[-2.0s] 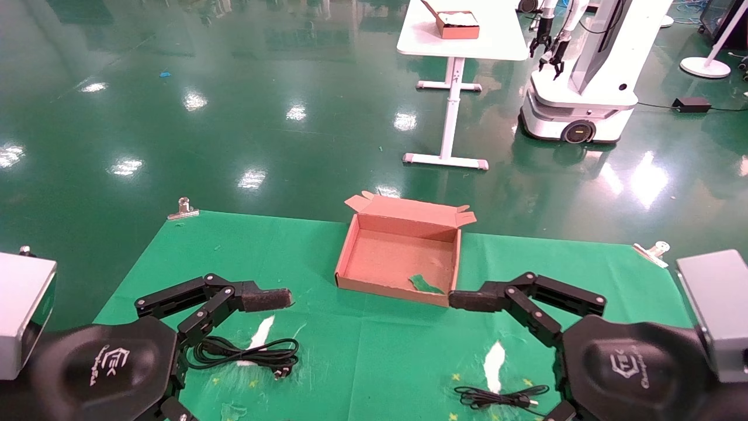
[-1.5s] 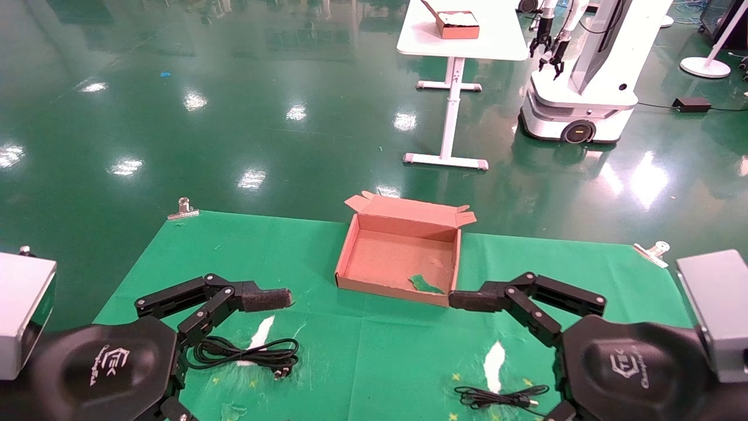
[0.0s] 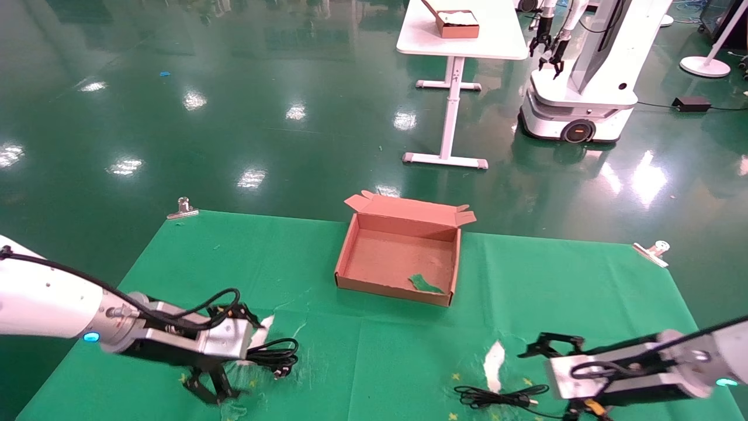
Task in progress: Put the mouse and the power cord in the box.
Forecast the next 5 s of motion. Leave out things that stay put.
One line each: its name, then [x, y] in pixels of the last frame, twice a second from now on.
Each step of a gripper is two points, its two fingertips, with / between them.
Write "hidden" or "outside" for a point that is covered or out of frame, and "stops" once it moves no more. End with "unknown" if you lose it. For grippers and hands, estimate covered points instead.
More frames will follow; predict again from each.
black coiled power cord: [243, 354] [243, 354] [243, 354] [246, 353] [238, 338] [223, 315] [247, 222] [282, 112] [284, 157] [415, 203] [417, 217]
black wired mouse: [596, 394] [596, 394] [596, 394] [596, 394] [591, 384] [583, 368] [500, 318] [399, 258] [402, 258] stops
robot's left gripper: [254, 382]/[268, 333] [239, 365]/[251, 321] [238, 369]/[251, 326] [242, 362]/[252, 330] [247, 353]/[251, 339] [236, 321]/[237, 315] [279, 166]/[276, 161] [283, 127]/[280, 122] [295, 163]/[293, 157] [392, 208]/[392, 201] [412, 276]/[414, 270]
robot's right gripper: [532, 406]/[521, 353] [527, 408]/[514, 357] [529, 409]/[516, 361] [524, 402]/[514, 367] [518, 392]/[514, 377] [520, 331]/[520, 326] [471, 205]/[472, 200] [422, 239]/[423, 235] [437, 233]/[439, 228] [542, 169]/[552, 150] [638, 185]/[657, 135]

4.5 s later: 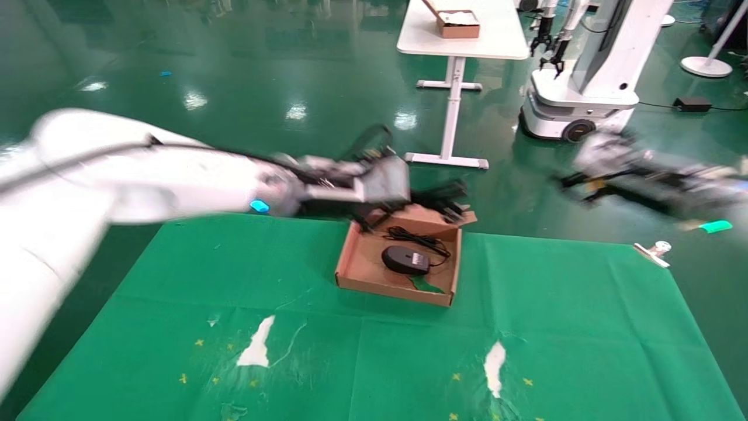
black coiled power cord: [415, 203] [417, 217] [418, 230] [396, 278] stops
robot's left gripper: [392, 208]/[392, 201] [412, 276]/[414, 270] [413, 239]/[412, 233] [416, 249]/[414, 238] [417, 294]/[407, 267] [406, 319]/[387, 275] [365, 340]/[347, 279] [292, 405]/[289, 307] outside/[276, 317] [280, 420]/[279, 315] [281, 419]/[280, 314]
robot's right gripper: [542, 169]/[552, 150] [638, 185]/[657, 135] [621, 201]/[638, 139] [580, 175]/[601, 112] [541, 206]/[562, 142] [503, 250]/[523, 183] [475, 308]/[490, 232] [457, 388]/[465, 291] [456, 411]/[461, 307] [456, 404]/[462, 302] [456, 402]/[462, 301]

